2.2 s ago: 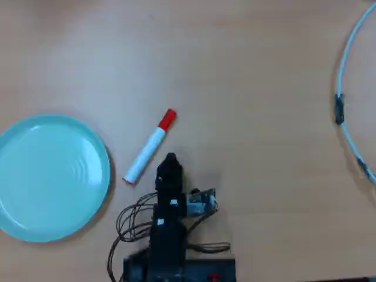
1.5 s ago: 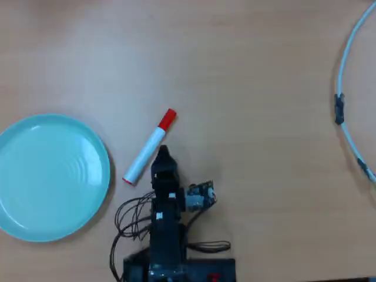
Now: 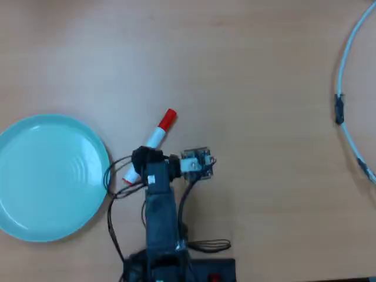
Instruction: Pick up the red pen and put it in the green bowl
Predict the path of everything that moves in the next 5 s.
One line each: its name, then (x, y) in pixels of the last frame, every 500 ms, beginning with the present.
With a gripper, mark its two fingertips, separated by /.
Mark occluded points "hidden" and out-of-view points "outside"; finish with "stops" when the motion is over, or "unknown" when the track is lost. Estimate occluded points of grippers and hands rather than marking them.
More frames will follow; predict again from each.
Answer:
white marker pen with red cap: (150, 147) (150, 147) (150, 147) (150, 147) (150, 147) (150, 147) (150, 147) (149, 146) (149, 147) (145, 153) (134, 158)
gripper: (135, 154)/(162, 162) (133, 147)/(159, 156) (126, 144)/(151, 153) (127, 149)/(150, 157) (129, 148)/(151, 158) (130, 147)/(151, 158) (129, 145)/(150, 156) (133, 147)/(150, 156) (141, 152)/(148, 156) (138, 154)/(144, 158) (128, 160)/(135, 164)

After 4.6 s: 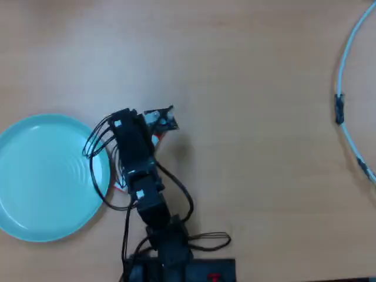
white marker pen with red cap: (144, 154) (132, 159) (117, 162) (98, 168) (80, 174) (67, 174) (55, 174) (50, 175) (50, 176) (46, 174) (53, 180)
gripper: (135, 156)/(142, 161) (126, 159)/(134, 164) (114, 161)/(121, 167) (90, 160)/(97, 167) (70, 165)/(78, 171) (54, 164)/(63, 169) (41, 170)/(49, 175) (38, 170)/(46, 176) (38, 172)/(46, 178) (31, 166)/(43, 177) (26, 162)/(43, 177)

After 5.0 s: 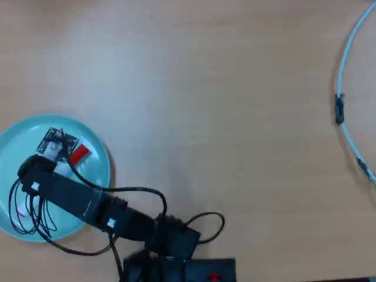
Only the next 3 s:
gripper: (26, 162)/(43, 177) (48, 165)/(63, 181) (113, 151)/(125, 168) (155, 166)/(157, 186) (169, 166)/(166, 185) (171, 173)/(168, 192) (171, 173)/(168, 192)

